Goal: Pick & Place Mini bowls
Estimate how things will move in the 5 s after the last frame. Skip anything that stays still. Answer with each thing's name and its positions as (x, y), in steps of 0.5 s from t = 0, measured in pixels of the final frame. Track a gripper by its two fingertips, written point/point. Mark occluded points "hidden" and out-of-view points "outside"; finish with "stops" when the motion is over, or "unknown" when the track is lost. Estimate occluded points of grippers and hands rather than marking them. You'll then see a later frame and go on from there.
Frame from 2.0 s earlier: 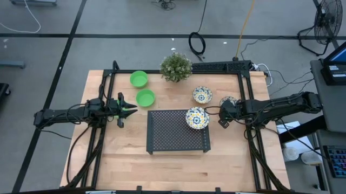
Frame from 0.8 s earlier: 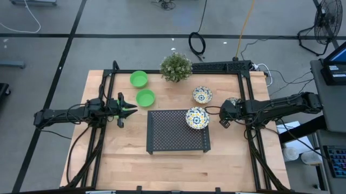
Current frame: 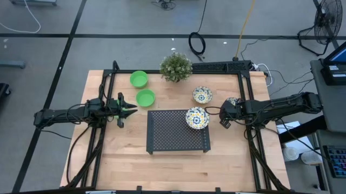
floral patterned yellow bowl: (231, 106) (231, 105) (230, 105) (227, 103) (226, 100) (223, 97) (219, 93) (216, 89) (214, 85) (211, 81) (198, 86)
robot's right gripper: (225, 113)/(225, 113) (225, 112)/(225, 112) (223, 110)/(223, 110) (220, 108)/(220, 108) (220, 105)/(220, 105) (218, 103)/(218, 103) (213, 99)/(213, 99) (207, 95)/(207, 95) (208, 93)/(208, 93) (208, 88)/(208, 88) (199, 93)/(199, 93)

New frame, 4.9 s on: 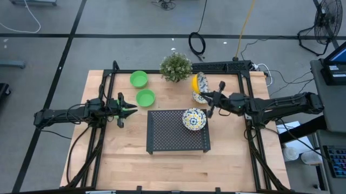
floral patterned yellow bowl: (200, 84) (191, 94) (191, 110) (190, 110) (189, 106) (190, 105) (189, 105) (189, 107) (191, 110) (193, 113) (193, 114)
robot's right gripper: (201, 91)/(201, 91) (197, 102)/(197, 102) (200, 119)/(200, 119) (196, 120)/(196, 120) (192, 111)/(192, 111) (193, 114)/(193, 114) (190, 116)/(190, 116) (191, 118)/(191, 118) (192, 122)/(192, 122) (194, 124)/(194, 124) (195, 125)/(195, 125)

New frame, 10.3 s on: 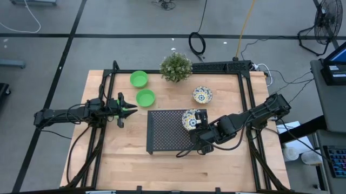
robot's right gripper: (194, 131)/(194, 130) (194, 131)/(194, 127) (198, 115)/(198, 111) (205, 101)/(206, 97) (211, 86)/(215, 81) (214, 89)/(218, 85) (216, 90)/(220, 86) (216, 92)/(219, 89) (209, 89)/(213, 86) stops

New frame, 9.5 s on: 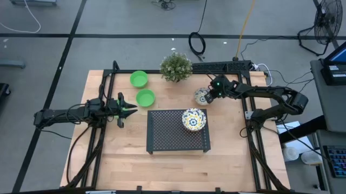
floral patterned yellow bowl: (203, 96) (202, 96) (202, 96) (201, 96) (201, 96) (200, 95) (198, 93) (196, 88) (199, 85) (205, 85) (207, 87)
robot's right gripper: (209, 90)/(209, 90) (209, 90)/(209, 90) (209, 90)/(209, 90) (207, 90)/(207, 90) (206, 89)/(206, 89) (205, 87)/(205, 86) (203, 84)/(203, 84) (201, 80)/(202, 80) (205, 76)/(206, 76) (212, 75)/(212, 75) (216, 76)/(217, 76)

